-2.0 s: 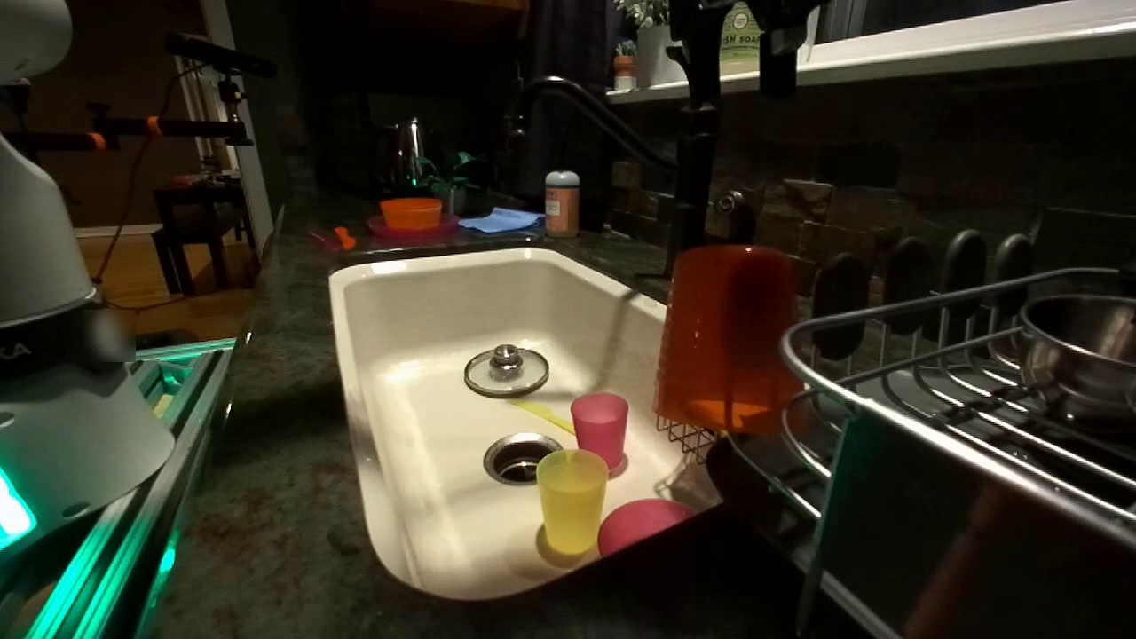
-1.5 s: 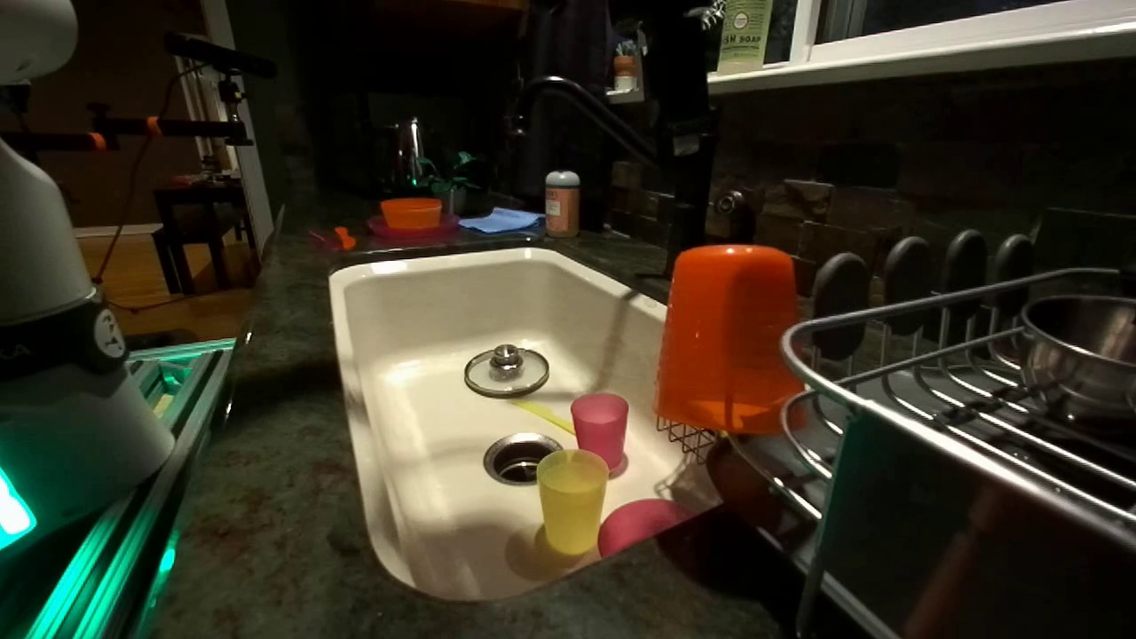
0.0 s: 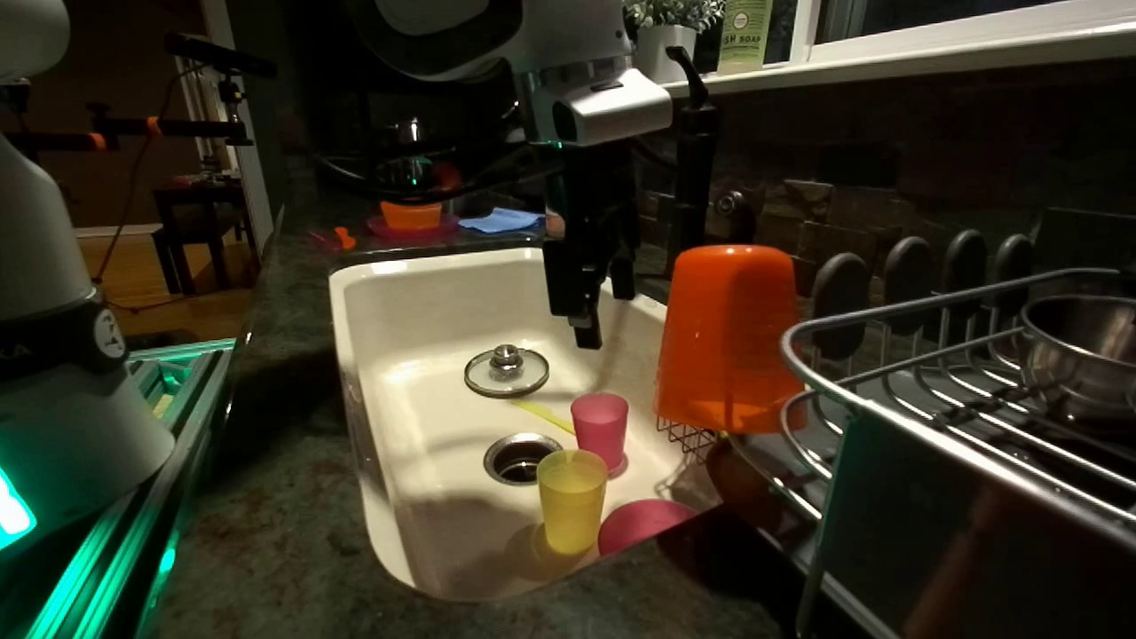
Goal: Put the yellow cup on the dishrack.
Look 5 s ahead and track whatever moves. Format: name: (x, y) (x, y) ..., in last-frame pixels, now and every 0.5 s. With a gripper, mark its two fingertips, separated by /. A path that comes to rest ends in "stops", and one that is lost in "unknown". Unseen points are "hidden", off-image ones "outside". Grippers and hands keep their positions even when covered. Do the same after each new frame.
gripper: (592, 346)/(622, 301) (573, 395)/(605, 347) (586, 446)/(612, 397) (591, 473)/(616, 423) (591, 483)/(616, 432) (595, 504)/(619, 452) (595, 510)/(618, 460) (592, 512)/(614, 462) (584, 508)/(608, 459) (575, 506)/(596, 462) (553, 500)/(579, 452)

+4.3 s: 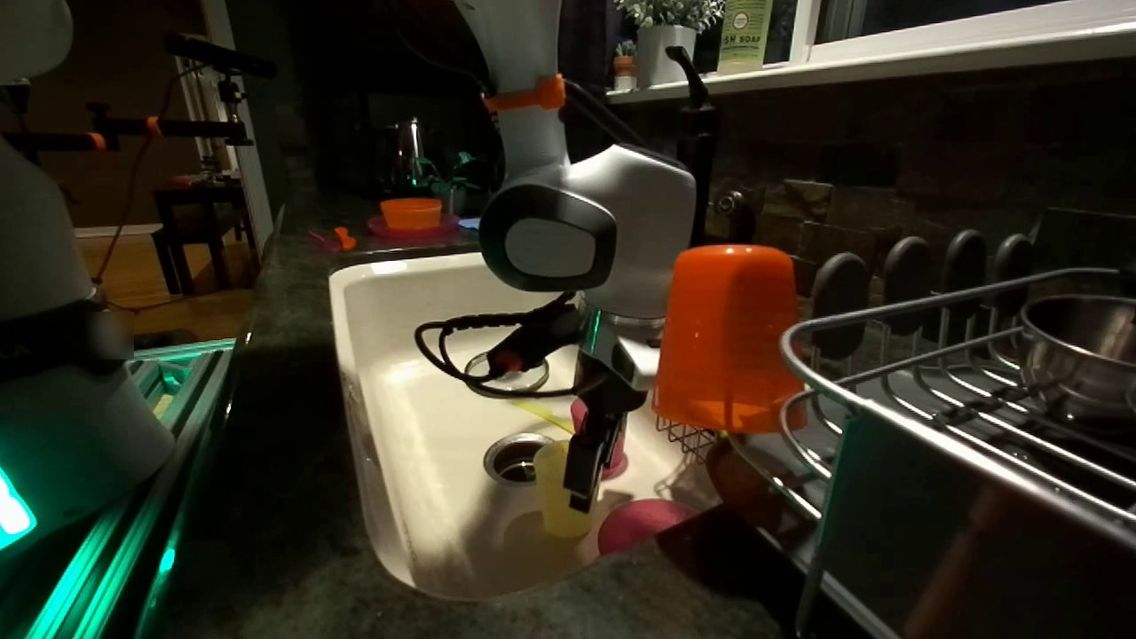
yellow plastic cup: (566, 488) (565, 488) (568, 487) (570, 486) (570, 486) (570, 486) (565, 483) (556, 477) (547, 472) stops
gripper: (581, 506)/(600, 465) (560, 501)/(585, 453) (550, 497)/(576, 450) (579, 500)/(602, 449) (584, 507)/(607, 453) (581, 518)/(605, 463) (576, 521)/(600, 466) (569, 518)/(590, 474) (576, 504)/(583, 490) (562, 513)/(581, 474) (543, 500)/(573, 451)

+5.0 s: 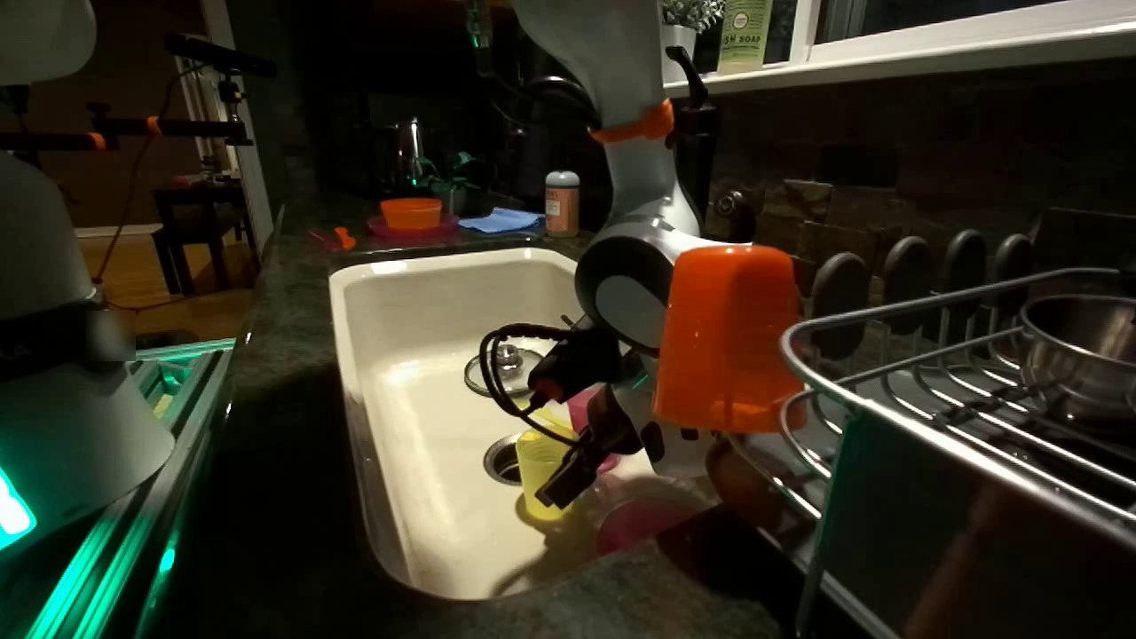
yellow plastic cup: (547, 472) (547, 471) (548, 471) (554, 450) (563, 417) (572, 383) (601, 351) (646, 319) (694, 256) (720, 227) (740, 209)
gripper: (543, 500)/(573, 451) (538, 505)/(564, 464) (540, 505)/(563, 467) (545, 488)/(570, 455) (556, 446)/(585, 421) (562, 404)/(594, 382) (588, 371)/(620, 350) (645, 342)/(673, 321) (702, 279)/(725, 261) (723, 244)/(743, 227) (763, 217)/(772, 207)

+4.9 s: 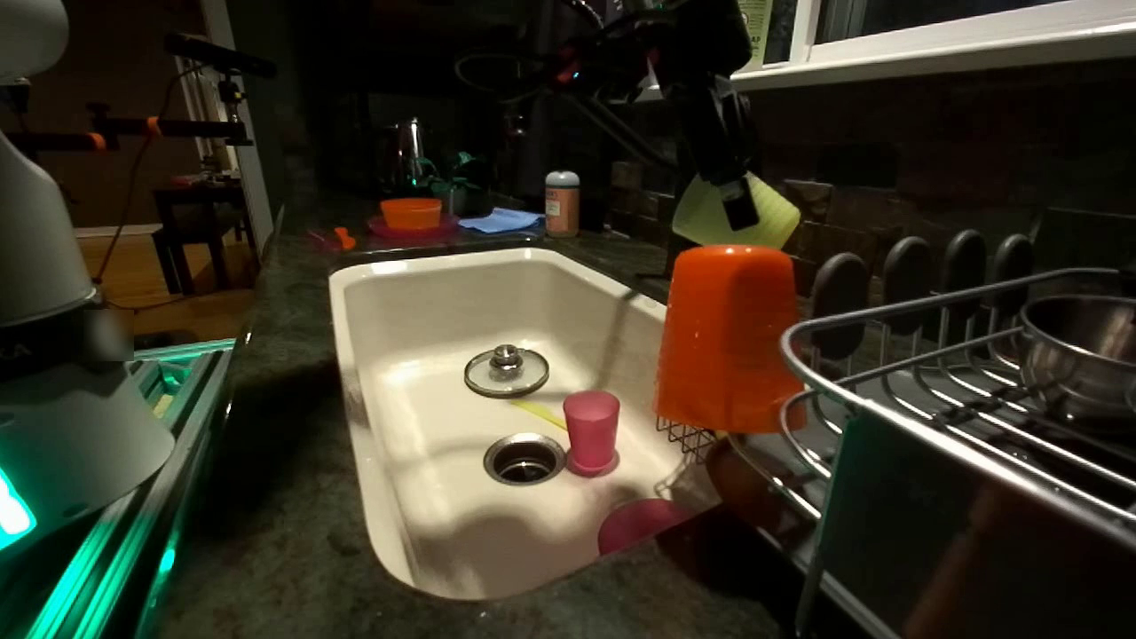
yellow plastic cup: (735, 215) (773, 170) (808, 140) (842, 114) (876, 89) (911, 82) (939, 82) (953, 108) (980, 108) (991, 112) (1002, 125)
gripper: (752, 225)/(764, 213) (802, 170)/(805, 170) (835, 108)/(841, 128) (873, 77)/(873, 110) (915, 45)/(908, 93) (947, 20)/(943, 76) (980, 12)/(978, 76) (993, 53)/(986, 110) (1021, 49)/(1009, 113) (1031, 51)/(1019, 117) (1054, 43)/(1041, 116)

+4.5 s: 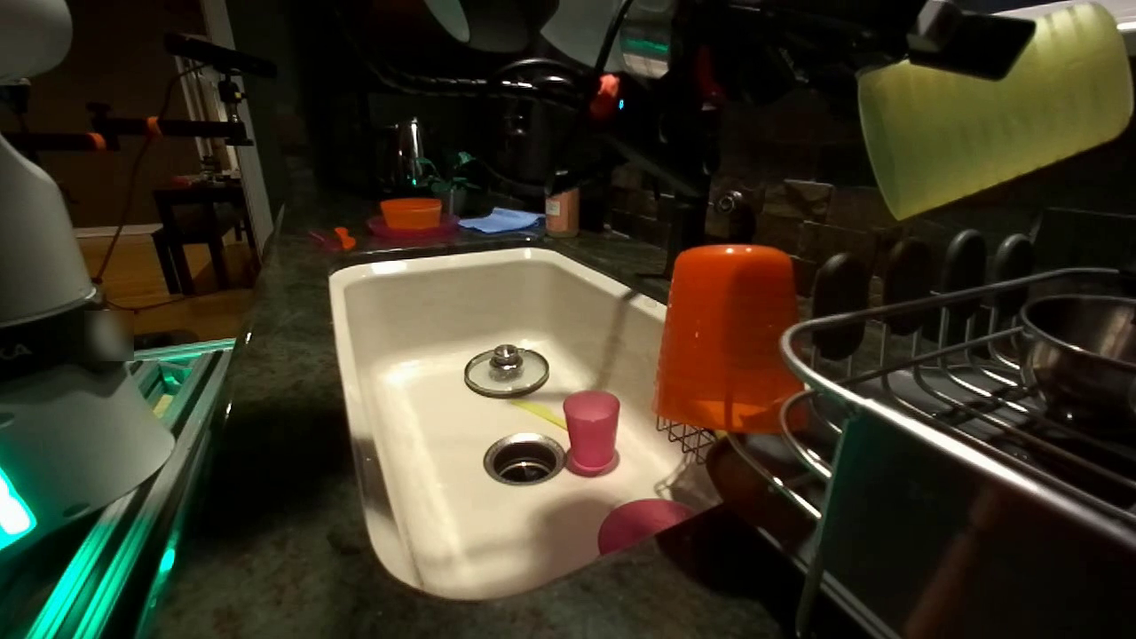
yellow plastic cup: (992, 112) (1003, 126) (1014, 140) (1025, 153) (1029, 166) (1014, 185) (985, 215) (946, 256) (907, 296) (891, 312) (890, 310)
gripper: (1033, 50)/(1020, 116) (1054, 45)/(1041, 118) (1065, 65)/(1049, 133) (1061, 103)/(1047, 161) (1067, 108)/(1059, 164) (1051, 133)/(1046, 181) (1037, 155)/(1031, 198) (1008, 156)/(1007, 212) (1000, 155)/(998, 210) (1008, 101)/(1012, 166) (953, 37)/(960, 101)

